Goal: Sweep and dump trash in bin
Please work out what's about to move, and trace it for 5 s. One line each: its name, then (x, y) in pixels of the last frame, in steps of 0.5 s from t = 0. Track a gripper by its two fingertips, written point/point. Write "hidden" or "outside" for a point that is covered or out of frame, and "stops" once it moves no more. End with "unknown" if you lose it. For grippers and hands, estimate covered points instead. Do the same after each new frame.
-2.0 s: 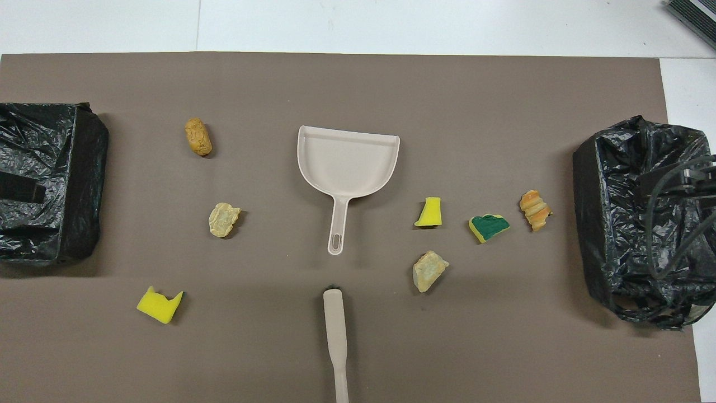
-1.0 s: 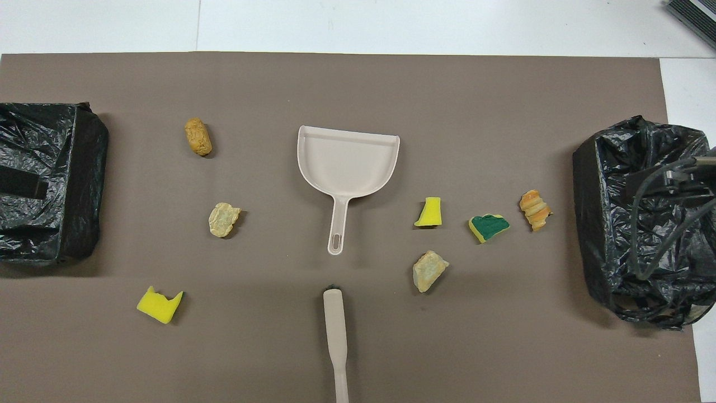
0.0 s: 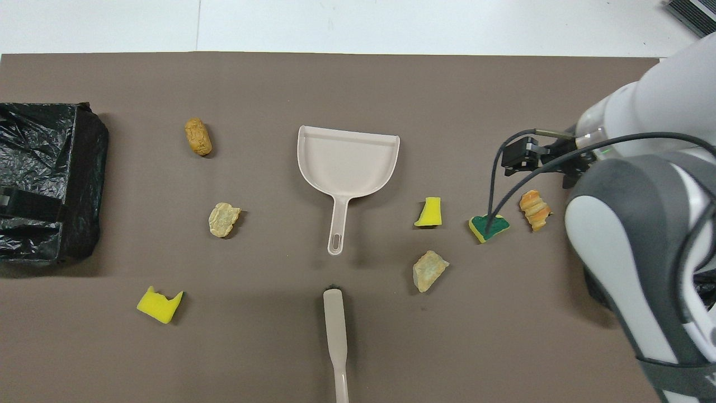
beige dustpan: (347, 184) (347, 184) (347, 184) (347, 184) (347, 184) (347, 185) (355, 177) (363, 154) (380, 163) (384, 186) (380, 207)
beige hand brush: (338, 356) (338, 356) (338, 356) (338, 356) (338, 356) (338, 356) (315, 344) (264, 311) (214, 222) (167, 151) (151, 125)
robot's left gripper: (96, 226)/(29, 212) (191, 261)/(137, 241) (280, 320)/(231, 304) (334, 363)/(289, 355) (357, 382)/(314, 377) (350, 384)/(327, 382) (312, 369)/(300, 367) (240, 310)/(228, 306) (198, 229)/(187, 222) (142, 164)/(132, 156) (139, 127)/(129, 119)
robot's right gripper: (502, 181)/(453, 166) (435, 190)/(389, 174) (394, 201)/(352, 187) (356, 226)/(316, 214) (357, 234)/(325, 226) (351, 227)/(332, 223) (352, 223)/(337, 221) (410, 186)/(396, 192) (439, 189)/(430, 200) (439, 193)/(437, 208) (424, 197)/(423, 212)

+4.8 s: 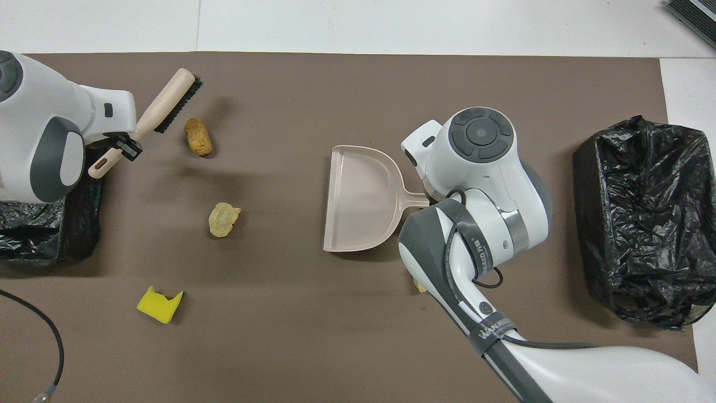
beige dustpan: (381, 199) (378, 214) (376, 223) (377, 225) (377, 226) (376, 228) (366, 236) (354, 244) stops
beige hand brush: (145, 123) (156, 126) (166, 145) (176, 190) (191, 227) (209, 247) (174, 272) (123, 315) (96, 341) (139, 322) (227, 282)
golden-brown oval nugget: (198, 137) (198, 137) (207, 149) (228, 180) (254, 204) (281, 214) stops
pale yellow food chunk: (224, 219) (224, 219) (225, 220) (228, 222) (239, 228) (260, 240) stops
notched yellow sponge piece: (160, 305) (160, 305) (160, 305) (160, 305) (160, 305) (160, 305) (160, 305) (160, 305) (160, 305) (188, 298) (249, 285)
robot's left gripper: (132, 141)/(122, 133) (147, 128)/(138, 120) (146, 164)/(138, 156) (159, 228)/(151, 220) (202, 263)/(193, 256) (199, 273)/(189, 266) (136, 321)/(122, 316) (105, 358)/(89, 361) (119, 360)/(104, 365) (187, 335)/(174, 340) (243, 293)/(230, 297)
robot's right gripper: (434, 194)/(432, 209) (421, 205)/(421, 220) (425, 213)/(425, 228) (425, 214)/(425, 229) (426, 216)/(426, 231) (426, 218)/(426, 232) (404, 229)/(404, 244) stops

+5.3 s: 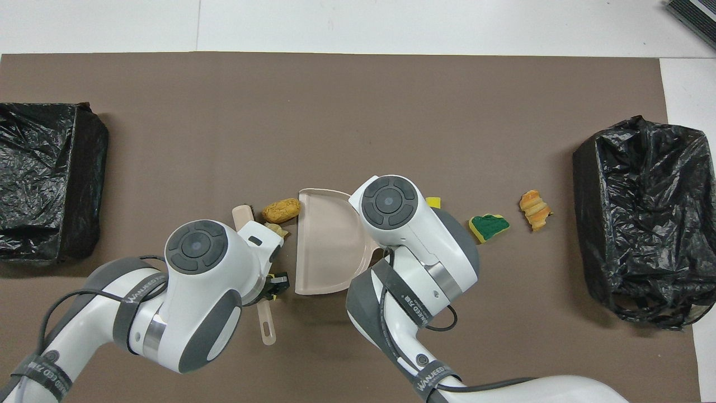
beige dustpan: (352, 242) (352, 242) (352, 242) (355, 244) (361, 250) stops
beige hand brush: (255, 274) (262, 284) (250, 320) (243, 345) (260, 323) (277, 295) (300, 298) (288, 288) (250, 245) (229, 214) (234, 211)
pale yellow food chunk: (271, 235) (275, 236) (276, 237) (274, 237) (274, 237) (281, 236) (299, 234) (307, 234) (303, 238) stops
notched yellow sponge piece: (272, 284) hidden hidden (269, 291) (273, 283) (295, 271) (325, 273) (322, 277) (294, 284) stops
robot's left gripper: (269, 294)/(257, 297) (265, 320)/(251, 323) (244, 355)/(230, 359) (248, 355)/(236, 362) (283, 334)/(273, 342) (292, 302)/(282, 309) (328, 320)/(317, 325) (290, 305)/(277, 307) (247, 260)/(234, 260) (230, 230)/(218, 229) (237, 233)/(225, 232)
robot's right gripper: (403, 234)/(402, 248) (403, 234)/(402, 248) (403, 234)/(402, 249) (404, 237)/(404, 251) (417, 241)/(417, 256) (418, 243)/(418, 257) (416, 244)/(416, 259) stops

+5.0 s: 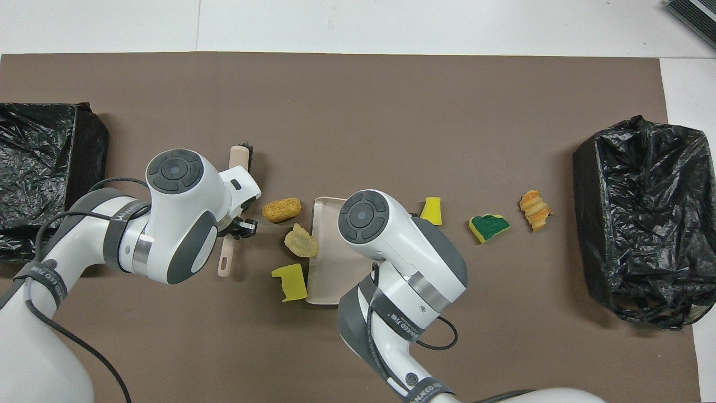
beige dustpan: (364, 252) (361, 256) (362, 256) (366, 255) (373, 253) (376, 267) (377, 273) (381, 280) (380, 281) (379, 286) (388, 281)
beige hand brush: (234, 210) (256, 231) (293, 263) (309, 279) (291, 277) (261, 300) (262, 314) (270, 323) (278, 330) (294, 338) (337, 341)
golden-brown oval nugget: (282, 209) (293, 212) (320, 218) (343, 222) (351, 222) (352, 233) (352, 241) (356, 247) (358, 247) (357, 252) (366, 250)
pale yellow food chunk: (301, 241) (300, 243) hidden hidden (351, 256) (353, 267) (357, 275) (359, 280) (358, 281) (357, 286) (390, 282)
notched yellow sponge piece: (291, 282) (295, 286) (303, 291) hidden hidden (305, 289) (307, 294) (308, 295) (310, 296) (318, 296) (370, 305)
robot's left gripper: (236, 232)/(224, 230) (276, 265)/(264, 263) (313, 310)/(301, 308) (307, 305)/(294, 305) (306, 296)/(293, 297) (264, 319)/(251, 320) (267, 335)/(254, 335) (281, 346)/(268, 346) (289, 349)/(277, 349) (319, 365)/(307, 364) (350, 363)/(337, 363)
robot's right gripper: (417, 248)/(416, 262) (413, 252)/(412, 266) (415, 251)/(414, 266) (426, 241)/(426, 256) (425, 241)/(426, 256) (429, 245)/(432, 260) (430, 243)/(434, 257) (436, 254)/(440, 268) (430, 265)/(432, 280) (438, 268)/(440, 283) (447, 262)/(449, 277)

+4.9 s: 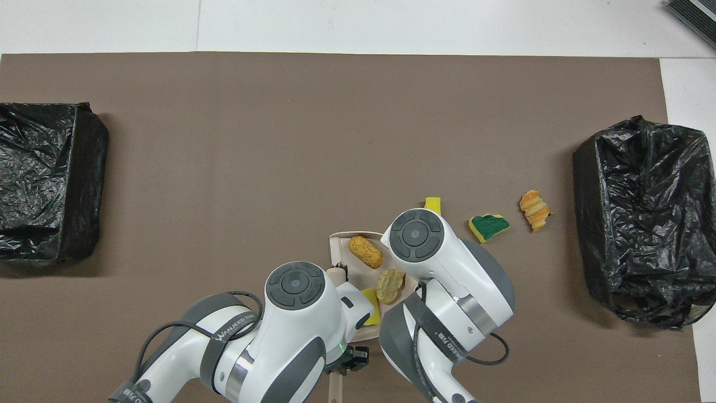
beige dustpan: (387, 283) (391, 273) (395, 271) (427, 227) (476, 206) (575, 199) (676, 204) (715, 218) (715, 217) (715, 220) (688, 201)
beige hand brush: (337, 340) (339, 345) (335, 358) (338, 388) (339, 395) (340, 393) (344, 394) (349, 396) stops
golden-brown oval nugget: (365, 252) (371, 241) (374, 237) (408, 193) (455, 171) (548, 164) (650, 168) (695, 184) (691, 183) (652, 194) hidden
pale yellow food chunk: (389, 284) (392, 275) (396, 271) (429, 233) (475, 213) (571, 200) (678, 205) (715, 222) (691, 221) (638, 228) hidden
notched yellow sponge piece: (368, 307) (377, 298) (380, 295) (410, 255) (457, 236) (558, 227) (664, 232) (705, 248) (668, 250) (651, 247) (656, 245)
robot's left gripper: (348, 366)/(335, 365) (342, 387)/(327, 387) outside outside outside outside outside outside (335, 351)/(289, 352) (259, 276)/(212, 273) (191, 225)/(138, 223)
robot's right gripper: (446, 264)/(448, 279) (451, 255)/(453, 270) (457, 234)/(457, 250) (490, 215)/(490, 231) (546, 199)/(547, 215) (644, 184)/(647, 200) outside outside outside outside outside

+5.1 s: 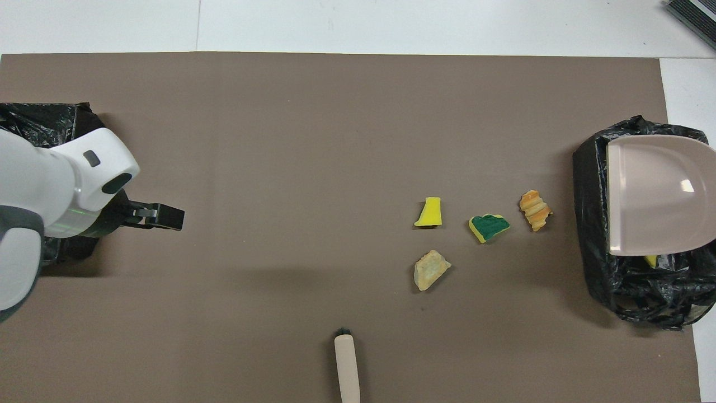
beige dustpan: (680, 195) (644, 178) (519, 160) (438, 158) (386, 176) (340, 196) (324, 209) (326, 216) stops
robot's left gripper: (175, 221)/(122, 218) (111, 202)/(50, 192) (87, 195)/(21, 182) (84, 196)/(18, 184) (84, 196)/(16, 188) stops
robot's right gripper: outside (664, 187)/(657, 202) (556, 203)/(542, 213) (450, 214)/(433, 218) (369, 236)/(354, 238) (333, 247)/(318, 247) (335, 256)/(320, 257) (338, 260)/(323, 261) (365, 247)/(321, 247) (402, 227)/(356, 229) (421, 233)/(375, 239)

